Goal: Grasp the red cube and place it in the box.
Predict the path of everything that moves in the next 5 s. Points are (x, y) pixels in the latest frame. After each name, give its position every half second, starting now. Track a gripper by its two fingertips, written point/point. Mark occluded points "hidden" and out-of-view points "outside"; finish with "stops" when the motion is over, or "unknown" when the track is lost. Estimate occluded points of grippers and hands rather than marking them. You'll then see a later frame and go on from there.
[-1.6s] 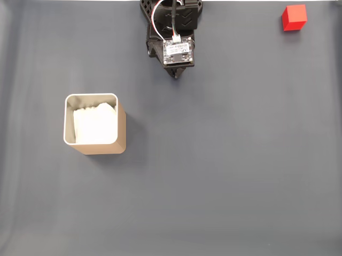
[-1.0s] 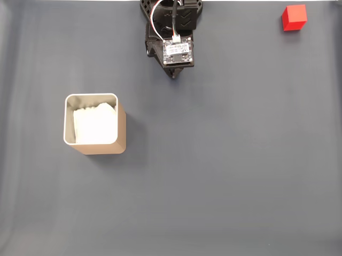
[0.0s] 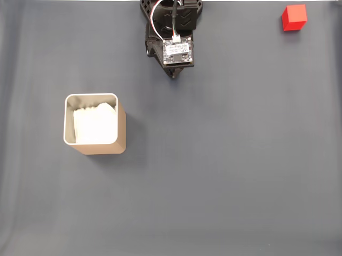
black robot gripper: (172, 77)/(174, 78) (170, 83)/(172, 84) (168, 89)/(171, 90) (166, 93)/(169, 94) (169, 92)/(173, 93) (188, 85)/(192, 85) (219, 73)/(224, 71) (235, 54)/(243, 48) (250, 36)/(258, 24) (256, 23)/(260, 3) (259, 19)/(262, 0)

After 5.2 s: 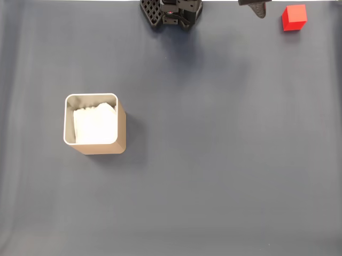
black robot gripper: (262, 18)/(265, 0) (269, 19)/(270, 0) (278, 21)/(279, 0) (283, 28)/(283, 1) (281, 34)/(282, 5) (284, 39)/(284, 8) (286, 37)/(285, 8) (288, 36)/(286, 7) (290, 37)/(288, 7) (289, 39)/(287, 9) (289, 39)/(287, 10)

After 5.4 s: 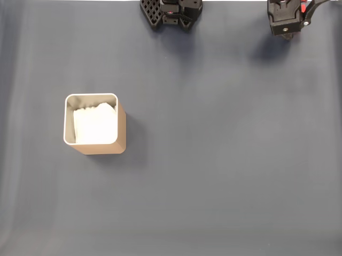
red cube: (294, 18) (294, 20) (294, 23) (293, 25) (291, 39) (288, 52) (266, 77) (220, 99) (162, 103) (118, 100) (92, 103)
black robot gripper: (289, 40)/(287, 11) (290, 39)/(289, 13) (291, 38)/(290, 14) (292, 37)/(292, 16) (286, 50)/(293, 30) (280, 63)/(294, 44) (253, 87)/(278, 73) (206, 107)/(237, 102) (148, 108)/(181, 114) (104, 101)/(136, 115) (79, 102)/(109, 119)

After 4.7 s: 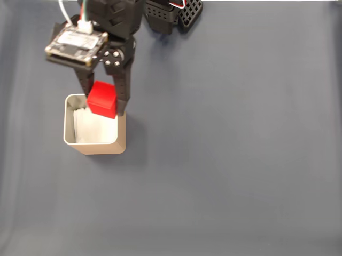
red cube: (103, 100) (85, 106) (76, 105) (82, 101) (88, 105) (89, 106) (84, 110) (83, 112) (95, 132) (98, 130) (98, 130)
black robot gripper: (89, 99)/(120, 115) (72, 103)/(102, 122) (64, 101)/(93, 122) (71, 98)/(98, 117) (78, 102)/(104, 121) (79, 103)/(105, 122) (73, 106)/(100, 127) (72, 108)/(98, 129) (76, 112)/(123, 135) (76, 112)/(133, 135) (75, 113)/(132, 137)

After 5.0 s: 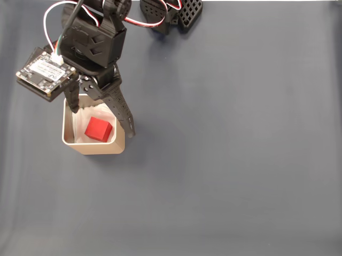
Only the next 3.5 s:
black robot gripper: (75, 113)/(132, 137) (84, 116)/(99, 126) (137, 118)/(142, 119) (162, 101)/(167, 102) (167, 95)/(171, 96) (169, 87)/(172, 88) (170, 82)/(173, 83) (171, 79)/(173, 80)

